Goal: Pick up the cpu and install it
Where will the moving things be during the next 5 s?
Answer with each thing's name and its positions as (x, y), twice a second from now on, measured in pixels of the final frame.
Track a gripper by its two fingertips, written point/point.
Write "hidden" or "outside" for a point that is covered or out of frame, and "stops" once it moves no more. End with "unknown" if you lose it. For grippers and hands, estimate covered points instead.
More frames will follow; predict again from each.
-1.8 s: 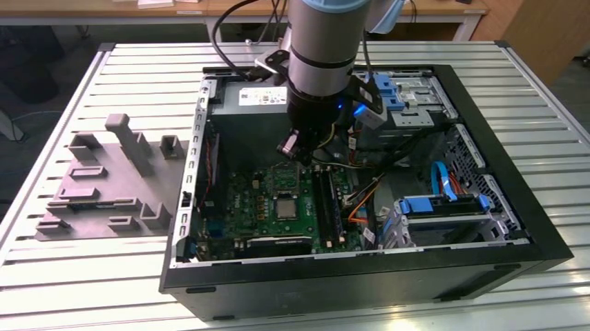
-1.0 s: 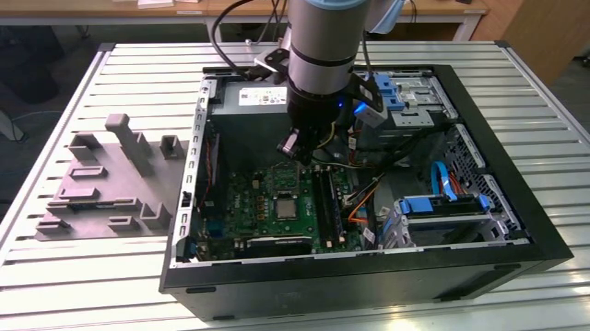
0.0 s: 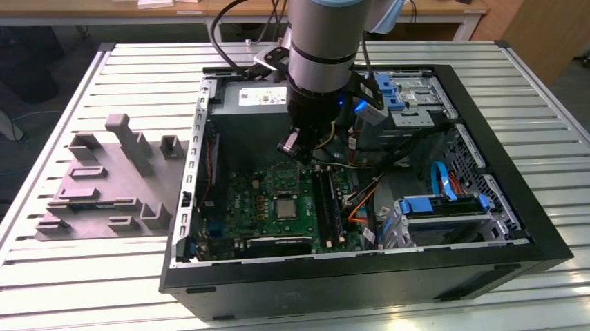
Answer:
gripper: (308, 163)/(307, 164) (307, 163)/(307, 163) (307, 163)/(307, 163) (307, 163)/(307, 163) (307, 163)/(306, 163) (306, 165)/(306, 165) (306, 166)/(305, 167) (306, 170)/(306, 170) (306, 171)/(306, 171) stops

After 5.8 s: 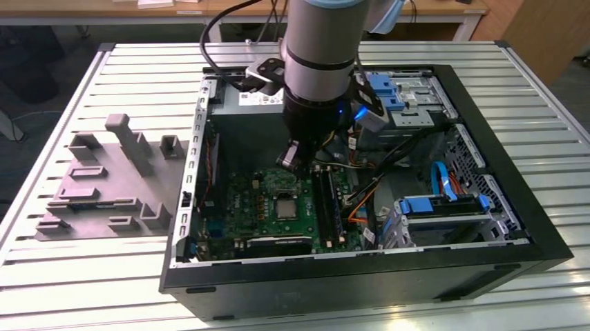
metal CPU socket cover: (285, 191) (286, 210) stops
gripper: (306, 179)/(305, 179) (305, 180)/(305, 180) (305, 181)/(305, 181) (305, 181)/(304, 182) (304, 181)/(304, 182) (304, 179)/(304, 179) (304, 176)/(304, 176) (309, 175)/(309, 175) (314, 173)/(314, 174) (316, 170)/(316, 171) (317, 169)/(317, 169)

